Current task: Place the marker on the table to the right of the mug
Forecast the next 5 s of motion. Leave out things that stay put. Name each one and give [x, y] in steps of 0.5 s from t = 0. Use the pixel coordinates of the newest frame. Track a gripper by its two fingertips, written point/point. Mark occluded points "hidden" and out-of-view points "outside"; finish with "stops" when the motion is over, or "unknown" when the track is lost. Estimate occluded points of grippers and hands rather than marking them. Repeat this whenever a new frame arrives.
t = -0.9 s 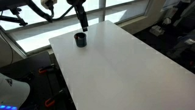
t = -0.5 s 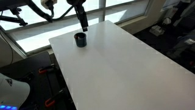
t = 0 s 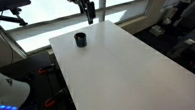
gripper: [91, 23]/[83, 13] [97, 20]/[87, 11] [96, 31]/[87, 23] [97, 32]/[89, 24] [100, 28]/[92, 21] [94, 24]/[86, 17] [90, 26]/[83, 21] [89, 25]/[81, 21] [89, 25]/[81, 21] [84, 26]/[76, 22] [79, 29]/[70, 25]

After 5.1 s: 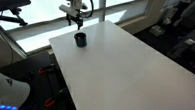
marker with red cap: [80, 40] [80, 40] [80, 40] [80, 40] [80, 40] [80, 40] [80, 40] [80, 40] [79, 36] [78, 29] [82, 33]
gripper: [79, 29]/[71, 26] [81, 28]/[73, 23] [79, 31]/[72, 24] [81, 33]/[74, 26] [82, 35]/[75, 28] [82, 37]/[76, 30] [81, 38]/[77, 33] [80, 39]/[78, 36] [80, 38]/[79, 36] [77, 27]/[75, 26] [81, 33]/[80, 32]

